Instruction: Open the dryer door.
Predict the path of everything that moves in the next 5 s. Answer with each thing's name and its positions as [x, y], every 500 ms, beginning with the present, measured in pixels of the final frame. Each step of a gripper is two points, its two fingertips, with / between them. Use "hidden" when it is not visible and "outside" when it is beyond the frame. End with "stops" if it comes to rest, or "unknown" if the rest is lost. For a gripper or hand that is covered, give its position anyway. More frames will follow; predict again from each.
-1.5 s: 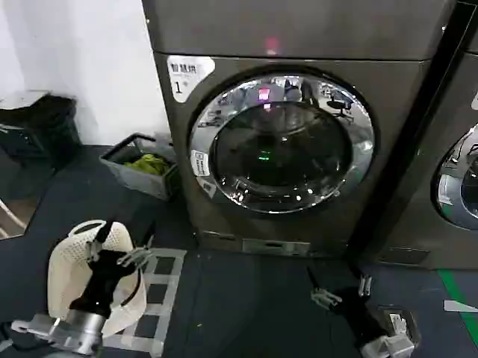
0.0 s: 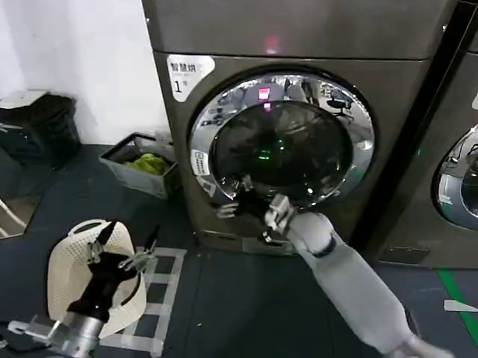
round dryer door with glass window: [282, 143] [281, 148] [280, 153] [279, 157] [285, 171] [290, 185] [303, 197] [340, 222] [409, 233] [433, 233] [445, 231]
left gripper: [116, 220]/[158, 225] [109, 220]/[151, 225] [103, 219]/[144, 225] [96, 219]/[137, 225] [127, 207]/[161, 219] [158, 195]/[185, 213] [202, 201]/[228, 223] [243, 210]/[267, 242] [294, 230]/[316, 271] [350, 242]/[377, 286] [402, 245]/[428, 294]
right gripper: [209, 204]/[231, 175] [205, 214]/[224, 180] [200, 223]/[218, 184] [196, 232]/[211, 189] [208, 264]/[220, 216] [221, 297]/[228, 242] [287, 278]/[299, 231] [367, 253]/[387, 217] outside outside outside

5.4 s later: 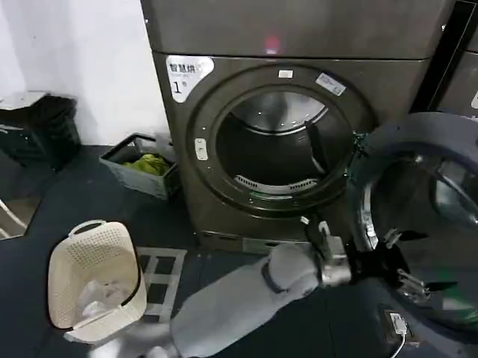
round dryer door with glass window: [454, 226] [458, 217] [459, 212] stops
left gripper: [428, 236]/[457, 283] [421, 219]/[447, 262] [407, 206]/[431, 244] [406, 199]/[432, 239] [409, 195]/[440, 242] [311, 222]/[320, 271] [201, 239]/[205, 282] [157, 233]/[160, 271] [121, 241]/[122, 277] [94, 249]/[94, 283] [81, 255]/[80, 290]

